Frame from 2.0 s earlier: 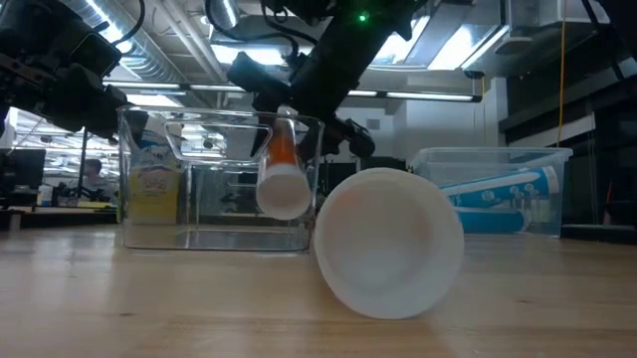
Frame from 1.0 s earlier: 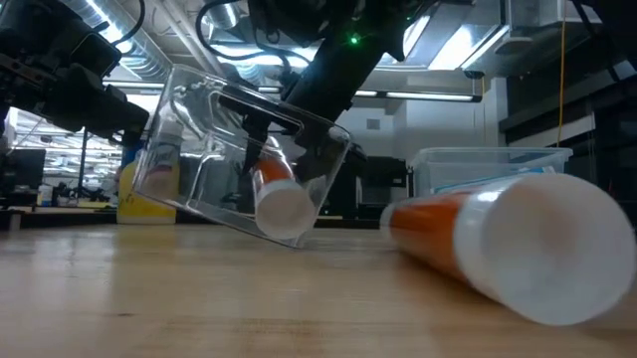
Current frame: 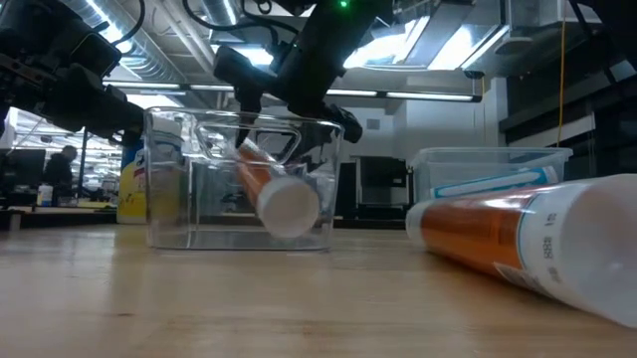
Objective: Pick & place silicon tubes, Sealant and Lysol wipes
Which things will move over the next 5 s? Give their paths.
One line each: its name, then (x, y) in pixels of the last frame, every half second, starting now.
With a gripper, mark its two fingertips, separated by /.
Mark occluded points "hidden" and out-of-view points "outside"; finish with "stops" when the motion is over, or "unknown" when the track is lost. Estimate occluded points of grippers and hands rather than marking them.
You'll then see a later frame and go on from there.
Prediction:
orange silicone tube: (267, 183) (263, 190) (262, 192) (262, 192) (262, 192) (262, 192) (260, 192) (252, 192) (250, 192) (233, 192) (205, 191)
orange silicone tube: (535, 246) (512, 245) (472, 244) (425, 243) (401, 243) (393, 242) (356, 241) (365, 241) (404, 240) (395, 236) (356, 232)
clear plastic bin with handles: (244, 179) (241, 179) (240, 179) (240, 179) (240, 179) (240, 179) (238, 179) (230, 179) (220, 179) (202, 178) (174, 179)
robot's right gripper: (241, 148)/(280, 163) (231, 113)/(276, 133) (271, 64)/(328, 91) (304, 63)/(376, 93) (325, 112)/(416, 139) (330, 175)/(426, 196) (309, 239)/(407, 259) (318, 268)/(406, 278) (335, 272)/(413, 271) (301, 250)/(373, 253) (283, 206)/(353, 215)

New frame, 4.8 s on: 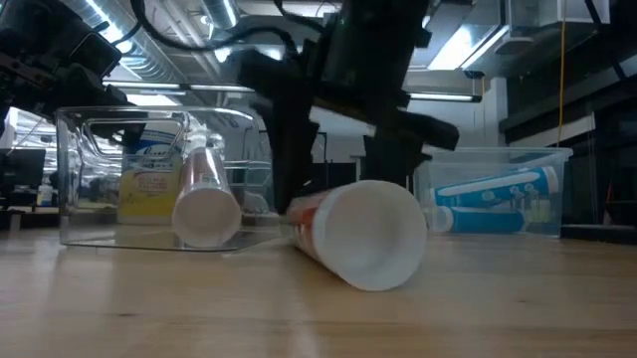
orange silicone tube: (353, 232) (360, 232) (381, 232) (422, 231) (437, 231) (450, 230) (455, 229) (457, 228) (447, 225) (391, 186) (345, 114)
robot's right gripper: (286, 216)/(356, 223) (292, 209)/(362, 215) (316, 236)/(384, 235) (377, 242)/(432, 226) (414, 242)/(455, 220) (435, 261)/(471, 254) (449, 256)/(478, 255) (454, 256)/(474, 255) (446, 253)/(465, 251) (367, 204)/(396, 214) (338, 154)/(365, 164)

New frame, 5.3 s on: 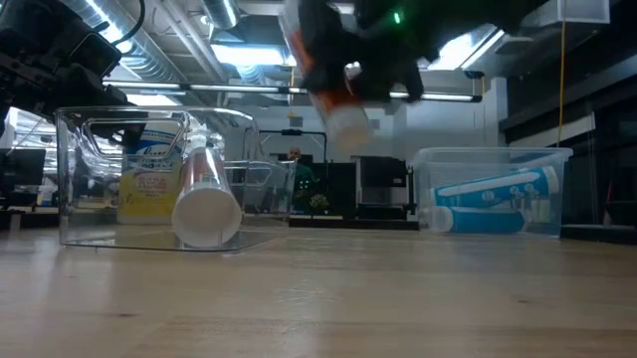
orange silicone tube: (205, 191) (205, 191) (205, 191) (205, 191) (205, 191) (205, 191) (205, 191) (205, 191) (192, 191) (186, 191) (181, 190)
orange silicone tube: (320, 68) (285, 26) (269, 0) (270, 0) (284, 16) (306, 44) (291, 50) (244, 74) (240, 134) (236, 163) (223, 185)
clear plastic bin with handles: (174, 179) (174, 179) (174, 179) (174, 179) (174, 179) (174, 179) (174, 179) (174, 179) (164, 179) (160, 178) (158, 178)
robot's right gripper: (304, 96)/(329, 106) (256, 25)/(275, 46) outside outside outside/(262, 20) (284, 56)/(306, 69) (272, 59)/(293, 79) (222, 75)/(246, 97) (217, 132)/(243, 147) (215, 141)/(251, 161) (219, 145)/(251, 162)

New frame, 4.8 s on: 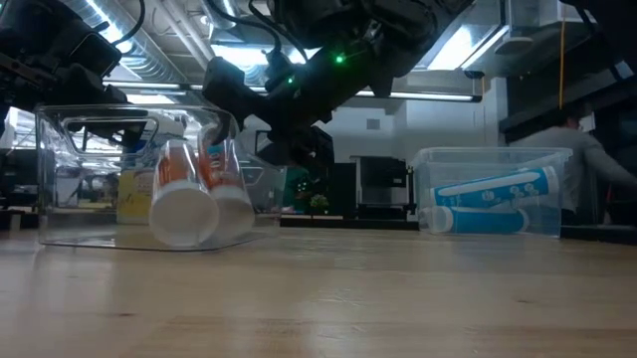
orange silicone tube: (181, 190) (181, 190) (179, 190) (162, 190) (162, 190) (162, 190) (162, 190) (162, 190) (162, 190) (198, 191) (259, 192)
orange silicone tube: (223, 185) (223, 185) (221, 185) (211, 183) (211, 183) (211, 183) (211, 183) (211, 183) (211, 183) (239, 183) (285, 184)
clear plastic bin with handles: (158, 178) (158, 178) (157, 178) (141, 176) (141, 176) (141, 176) (141, 176) (141, 176) (141, 176) (183, 178) (253, 180)
robot's right gripper: (218, 144)/(252, 163) (219, 145)/(250, 162) (207, 140)/(238, 157) (217, 119)/(249, 139) (270, 99)/(301, 126) (400, 85)/(429, 115) (445, 70)/(474, 101) (281, 93)/(309, 119) (271, 141)/(292, 155) (271, 166)/(292, 178) (281, 179)/(295, 185)

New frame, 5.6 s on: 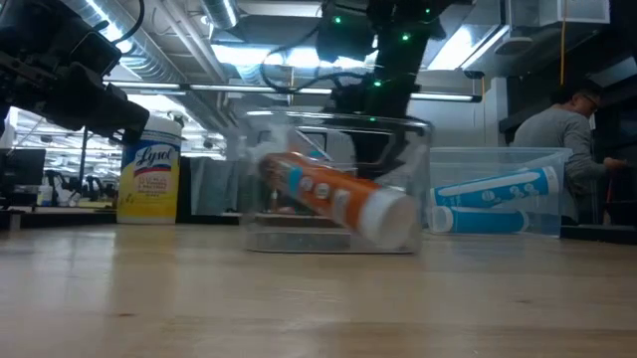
orange silicone tube: (331, 194) (356, 194) (380, 193) (400, 193) stops
orange silicone tube: (341, 184) (361, 183) (380, 182) (395, 181) stops
clear plastic bin with handles: (336, 183) (363, 184) (390, 186) (411, 187) stops
robot's right gripper: (359, 181)/(366, 181) (397, 166)/(403, 164) (398, 134)/(408, 134) (449, 85)/(475, 109) outside outside outside outside outside outside outside

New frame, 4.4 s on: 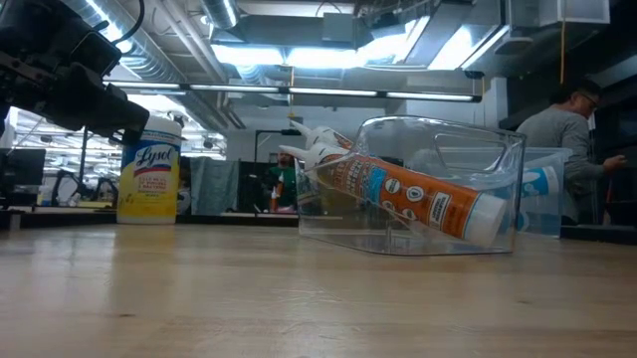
orange silicone tube: hidden hidden (635, 234) (635, 230) (635, 195) (631, 122) (590, 65) (529, 27) (468, 3) (434, 7) (438, 25)
robot's right gripper: outside outside outside outside outside outside outside/(567, 121) outside/(445, 10) outside outside outside/(416, 8)

